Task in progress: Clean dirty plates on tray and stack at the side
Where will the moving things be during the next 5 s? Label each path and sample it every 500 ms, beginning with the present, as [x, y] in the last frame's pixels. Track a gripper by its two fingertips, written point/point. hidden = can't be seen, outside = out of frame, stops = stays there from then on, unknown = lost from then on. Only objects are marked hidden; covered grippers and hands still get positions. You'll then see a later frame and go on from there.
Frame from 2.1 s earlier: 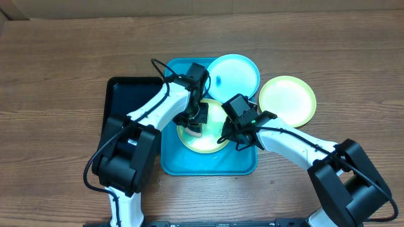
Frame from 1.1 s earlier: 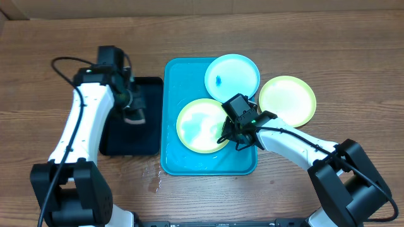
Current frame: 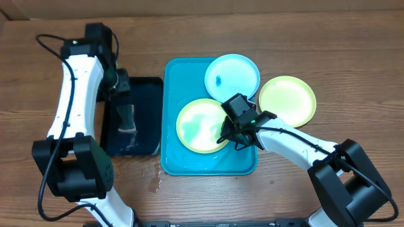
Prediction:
yellow plate: [203, 125] [203, 125] [202, 124] [201, 118] [197, 115] [173, 98] [149, 109] [134, 93] [124, 91] [121, 93] [125, 105]
light blue plate: [232, 79] [232, 79] [233, 78] [238, 76] [241, 78] stops
robot's left gripper: [110, 99]/[127, 94] [98, 83]/[116, 76] [74, 91]/[113, 75] stops
robot's right gripper: [226, 131]/[237, 134] [223, 127]/[235, 131] [226, 126]/[232, 128] [230, 124]/[230, 124] [229, 116]/[229, 116] [204, 101]/[204, 101] [184, 112]/[184, 112] [163, 85]/[163, 85] [149, 80]/[149, 80] [144, 85]/[144, 85] [150, 88]/[150, 88]

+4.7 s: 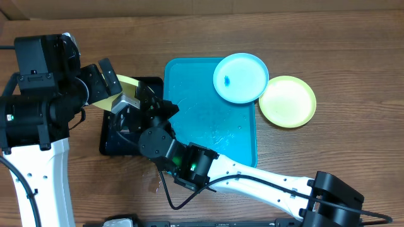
yellow plate: [120, 95] [128, 112] [136, 109] [140, 119] [182, 116] [215, 108] [254, 100] [299, 90] [290, 101] stops
robot's right gripper: [144, 85]/[145, 85] [164, 102]/[164, 102] [173, 106]/[173, 106] [175, 113]/[175, 113] [211, 124]/[211, 124] [244, 106]/[244, 106] [290, 92]/[290, 92] [325, 108]/[325, 108] [316, 119]/[319, 122] [308, 110]/[325, 124] [275, 82]/[292, 85]

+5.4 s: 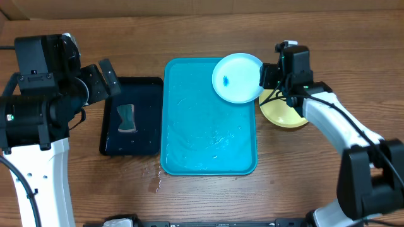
light blue plate: [240, 78] [239, 80] [237, 82] [232, 87] [226, 93] [225, 94] [225, 94] [224, 95] [221, 98] [216, 108] [213, 115]
robot's right gripper: [262, 71]/[279, 71] [262, 77]/[273, 78] [265, 79]/[265, 79] [254, 103]/[254, 103] [238, 112]/[248, 114] [243, 106]/[249, 110] [249, 105]/[253, 107] [249, 107]/[250, 108] [248, 110]/[248, 111] [242, 121]/[242, 121] [239, 129]/[240, 129]

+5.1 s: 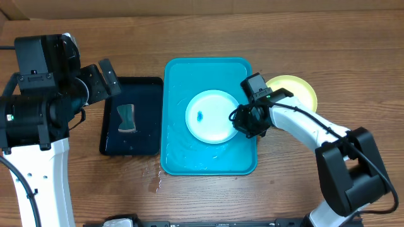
robot's left gripper: [76, 90]/[115, 74] [76, 90]/[115, 74] [76, 90]/[115, 74] [76, 90]/[115, 74] [76, 90]/[115, 74] [76, 90]/[115, 74] [76, 86]/[114, 71] [95, 113]/[129, 98] [120, 117]/[129, 113] [124, 119]/[134, 116] [122, 119]/[132, 117]
robot's right gripper: [236, 128]/[240, 130] [236, 118]/[250, 120] [238, 113]/[250, 114] [240, 118]/[245, 119] [236, 121]/[240, 121] [238, 120]/[240, 120] [235, 119]/[243, 120] stops

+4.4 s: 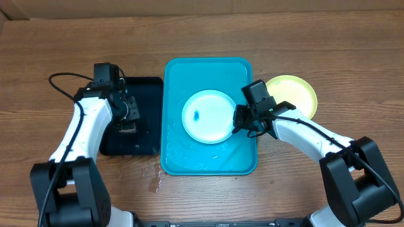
green sponge: [127, 118] [127, 118] [127, 118] [127, 118] [127, 118] [125, 111] [123, 105] [123, 103] [135, 101] [165, 107] [189, 111]
light blue plate: [210, 117] [210, 117] [210, 117] [210, 117] [210, 117] [210, 117] [210, 117] [207, 118] [203, 121] stops
robot's left gripper: [125, 119]/[135, 116] [123, 120]/[134, 117] [121, 119]/[127, 117] [125, 119]/[131, 117] [128, 118]/[128, 118] [125, 108]/[125, 108] [123, 104]/[123, 104] [123, 104]/[124, 104] [141, 95]/[141, 95] [193, 107]/[193, 107] [189, 109]/[190, 109]
robot's right gripper: [235, 119]/[244, 120] [235, 119]/[244, 120] [235, 119]/[244, 120] [235, 119]/[243, 120] [234, 119]/[244, 120] [233, 119]/[245, 121] [233, 122]/[240, 123] [236, 122]/[236, 122] [227, 125]/[231, 125] stops

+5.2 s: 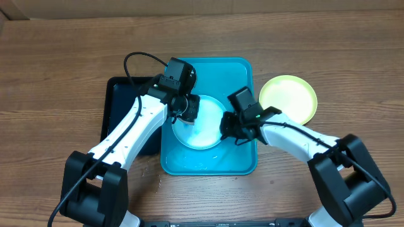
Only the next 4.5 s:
green sponge: [189, 112] [187, 115] [186, 115] [185, 116] [186, 119] [194, 122] [199, 117] [193, 118] [194, 123] [210, 121]
robot's left gripper: [189, 109]/[190, 109] [188, 113]/[188, 113] [185, 114]/[185, 114] [185, 114]/[185, 114] [186, 118]/[186, 118] [193, 122]/[193, 122] [206, 111]/[206, 111] [187, 119]/[188, 119] [193, 124]/[193, 124] [212, 122]/[212, 122]
robot's right gripper: [222, 128]/[228, 129] [225, 126]/[225, 126] [226, 129]/[229, 130] [231, 126]/[231, 126] stops

